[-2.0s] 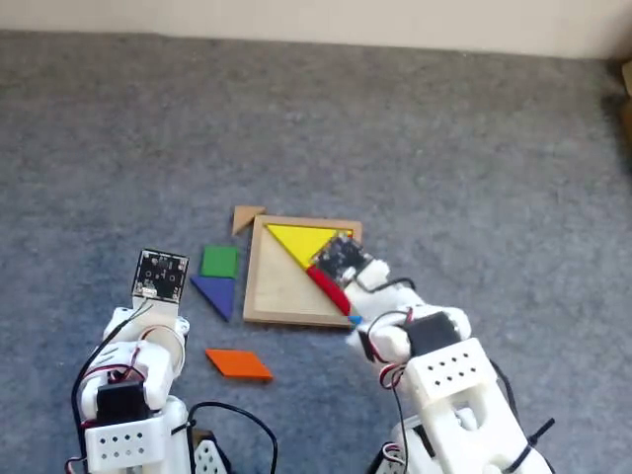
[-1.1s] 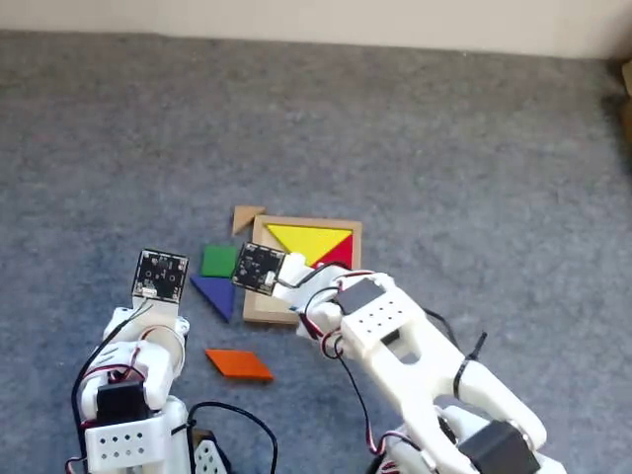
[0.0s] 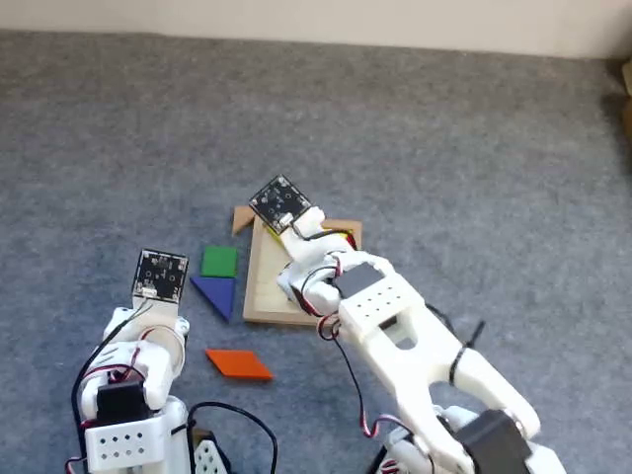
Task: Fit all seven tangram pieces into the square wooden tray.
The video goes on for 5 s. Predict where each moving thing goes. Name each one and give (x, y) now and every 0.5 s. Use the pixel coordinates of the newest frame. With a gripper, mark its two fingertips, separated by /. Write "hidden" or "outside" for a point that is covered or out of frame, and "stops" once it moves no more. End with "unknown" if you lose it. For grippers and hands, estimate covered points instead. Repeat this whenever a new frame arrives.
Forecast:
small light blue triangle: (310, 300) (326, 306) (331, 309) stops
left gripper: (144, 333)/(154, 334) (144, 333)/(154, 334) (144, 333)/(154, 334) (144, 333)/(154, 334) (144, 333)/(154, 334) (144, 333)/(154, 334) (144, 333)/(154, 334) (144, 333)/(154, 334) (144, 333)/(154, 334) (135, 317)/(147, 320) (122, 301)/(141, 309)
right gripper: (301, 307)/(319, 292) (316, 312)/(334, 296) (314, 307)/(336, 289) (312, 293)/(337, 276) (357, 274)/(385, 266) (389, 266)/(423, 279) (404, 310)/(430, 317) (410, 328)/(429, 331) (413, 334)/(429, 336) stops

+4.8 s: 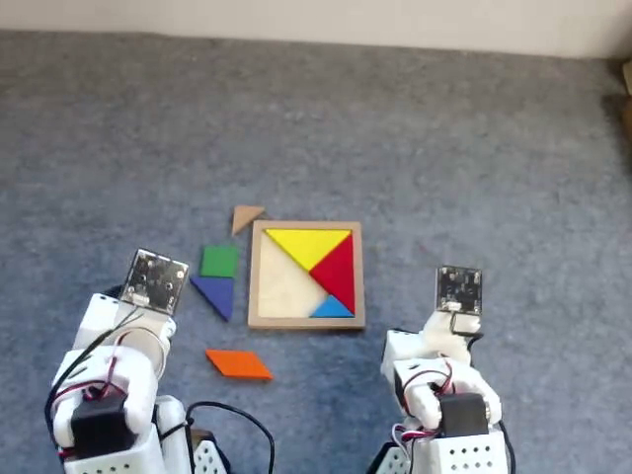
green square: (219, 262) (219, 262) (219, 262) (219, 262) (219, 262) (219, 262) (219, 262) (232, 268) (262, 282) (288, 293) (298, 296)
left gripper: (122, 294)/(136, 298) (120, 311)/(149, 326) (124, 301)/(156, 315) (146, 285)/(185, 299) (176, 260)/(214, 272) (193, 257)/(234, 269) (198, 263)/(238, 277) (213, 268)/(250, 283) (245, 280)/(280, 298) (272, 291)/(308, 311) (262, 282)/(296, 301)

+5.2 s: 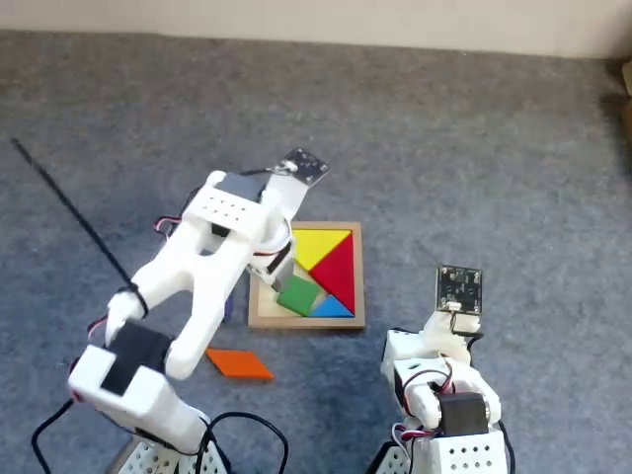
green square: (298, 295) (309, 296) (311, 297) stops
purple triangle: (217, 293) (217, 293) (217, 293) (217, 293) (217, 293) (217, 293) (218, 293) (213, 285) (216, 274) (245, 278) (278, 295)
left gripper: (249, 273)/(280, 291) (282, 286)/(291, 292) (246, 280)/(268, 290) (209, 273)/(245, 287) (187, 284)/(235, 285) (187, 295)/(236, 286) (198, 296)/(238, 289) (200, 286)/(235, 283) (208, 273)/(242, 281) (244, 276)/(260, 302) (276, 295)/(268, 328)

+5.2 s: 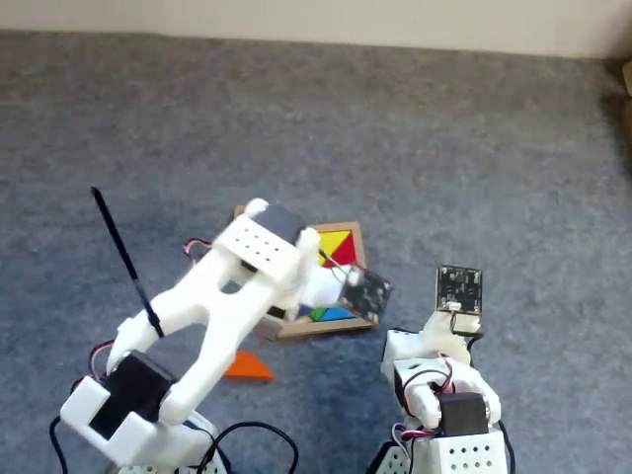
purple triangle: (289, 304) (296, 316) (287, 311) (280, 307) stops
left gripper: (284, 304)/(268, 338) (294, 313)/(278, 347) (289, 305)/(273, 339) (281, 297)/(269, 329) (267, 288)/(263, 310) (252, 279)/(258, 290) (243, 285)/(252, 292) (237, 300)/(245, 307) (232, 311)/(240, 318) (252, 327)/(260, 334) (253, 323)/(261, 330)
right gripper: (413, 334)/(429, 336) (429, 328)/(444, 332) stops

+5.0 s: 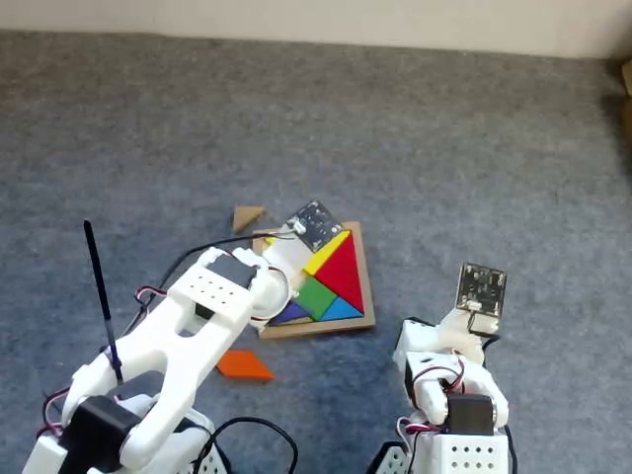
orange parallelogram: (239, 364) (239, 364) (239, 364) (239, 364) (240, 364) (240, 356) (237, 324) (238, 296) stops
left gripper: (253, 323)/(261, 330) (250, 321)/(257, 329) (238, 322)/(247, 333) (223, 336)/(242, 363) (226, 354)/(248, 388) (229, 348)/(244, 371) (227, 318)/(242, 337) (228, 291)/(244, 307) stops

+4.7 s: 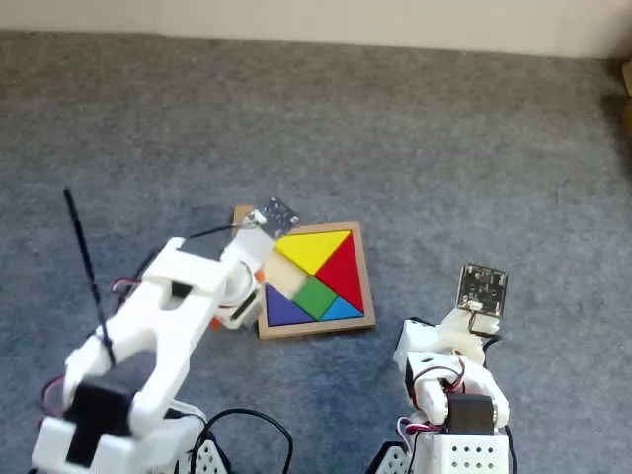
orange parallelogram: (238, 300) (236, 297) (256, 271) (274, 253) (282, 263) (282, 267) (281, 268) (279, 268) stops
left gripper: (229, 295)/(245, 309) (228, 293)/(243, 307) (248, 270)/(264, 279) (266, 255)/(284, 259) (274, 266)/(293, 270) (271, 269)/(297, 272) (256, 265)/(300, 269) (240, 252)/(287, 255) (227, 242)/(271, 248) (219, 224)/(259, 238) (210, 206)/(246, 227)

